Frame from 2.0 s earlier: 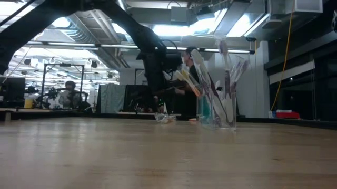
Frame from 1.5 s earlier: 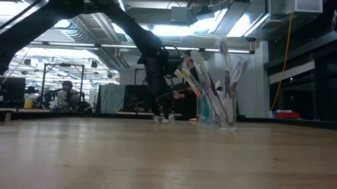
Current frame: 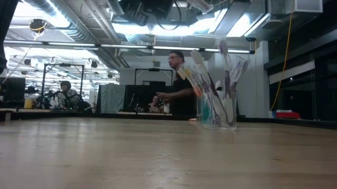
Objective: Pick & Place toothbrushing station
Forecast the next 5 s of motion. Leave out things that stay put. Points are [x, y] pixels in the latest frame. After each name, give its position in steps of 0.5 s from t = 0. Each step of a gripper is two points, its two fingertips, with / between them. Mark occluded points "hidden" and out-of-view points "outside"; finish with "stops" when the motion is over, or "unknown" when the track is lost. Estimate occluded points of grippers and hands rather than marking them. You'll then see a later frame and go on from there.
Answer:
wrapped orange toothbrush: [196, 3] hidden hidden hidden hidden hidden hidden [206, 2] [219, 35] [207, 52] [203, 64]
robot's right gripper: outside outside outside outside outside outside outside outside [210, 22]/[210, 23] [195, 52]/[195, 53] [190, 62]/[191, 64]

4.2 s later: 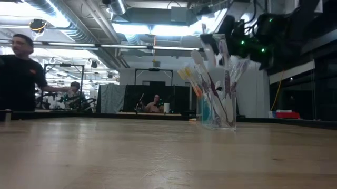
wrapped orange toothbrush: [209, 45] [205, 57] [203, 64] [200, 47] [192, 18] [186, 7] [185, 5] [184, 4] [183, 4] [182, 8] [181, 34]
robot's right gripper: [201, 34]/[201, 35] [192, 62]/[193, 64] [190, 48]/[190, 50] [191, 46]/[191, 47] [184, 8]/[184, 11] outside/[181, 1] outside outside outside outside/[176, 13] outside/[207, 5]

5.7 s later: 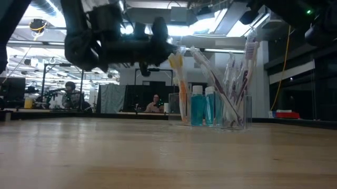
wrapped orange toothbrush: [180, 71] [179, 84] [178, 95] stops
robot's left gripper: [178, 48]/[179, 48] [182, 71]/[185, 68] [180, 76]/[188, 69] [179, 66]/[186, 60] [171, 26]/[177, 16] outside outside outside outside outside outside
robot's right gripper: outside outside outside outside outside [229, 58]/[234, 63] [229, 109]/[235, 112] [222, 116]/[226, 119] [221, 116]/[226, 119] [220, 117]/[220, 117] [224, 55]/[224, 55]

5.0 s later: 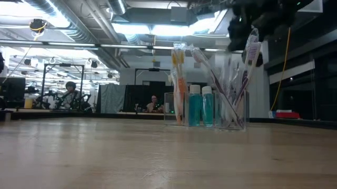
wrapped orange toothbrush: [227, 58] hidden hidden hidden hidden hidden [176, 16] [180, 19] [185, 22] [188, 22] [190, 20]
robot's left gripper: outside outside outside [175, 4]/[175, 4] outside outside outside [205, 14]/[206, 11] [209, 7]/[210, 4] [210, 6]/[210, 3] [211, 4]/[211, 1]
robot's right gripper: [224, 55]/[224, 55] [213, 11]/[213, 11] outside outside outside outside outside outside outside outside outside/[194, 1]

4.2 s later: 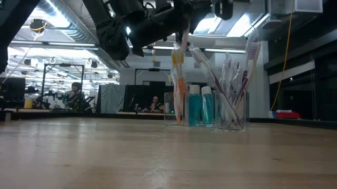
wrapped orange toothbrush: [186, 24] [189, 21] [191, 19] [191, 14] [189, 8] [183, 3] [180, 3] [182, 13] [181, 35] [184, 60] [187, 85]
robot's left gripper: [210, 6]/[211, 3] [210, 5]/[210, 2] [215, 2]/outside [218, 2]/outside [212, 29]/[210, 8] [201, 43]/[198, 27] [190, 39]/[191, 28] [156, 15]/[158, 6] outside outside outside
robot's right gripper: outside outside outside/[192, 3] outside outside outside outside outside [173, 15]/[174, 16] [179, 42]/[179, 43] [180, 62]/[183, 65]

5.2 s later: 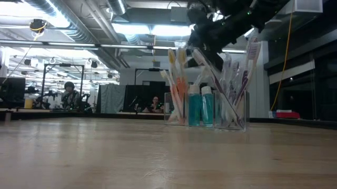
wrapped orange toothbrush: [175, 96] [175, 96] [175, 96] [175, 96] [176, 96] [181, 96] [183, 96] stops
wrapped orange toothbrush: [189, 94] [189, 94] [189, 94] [189, 94] [189, 94] [195, 94] stops
robot's left gripper: outside [112, 12]/[119, 2] [134, 71]/[141, 66] [156, 84]/[156, 84] [154, 103]/[154, 103] [165, 108]/[165, 108] [171, 103]/[171, 103] [173, 99]/[173, 99] [171, 100]/[171, 100] stops
robot's right gripper: [177, 58]/[183, 66] [192, 23]/[196, 33] [244, 30]/[247, 37] [273, 69]/[279, 74] [264, 86]/[270, 93] [251, 88]/[257, 96] [238, 87]/[244, 97] [223, 77]/[228, 87] [209, 68]/[213, 76] [233, 75]/[238, 82] [242, 92]/[247, 98]

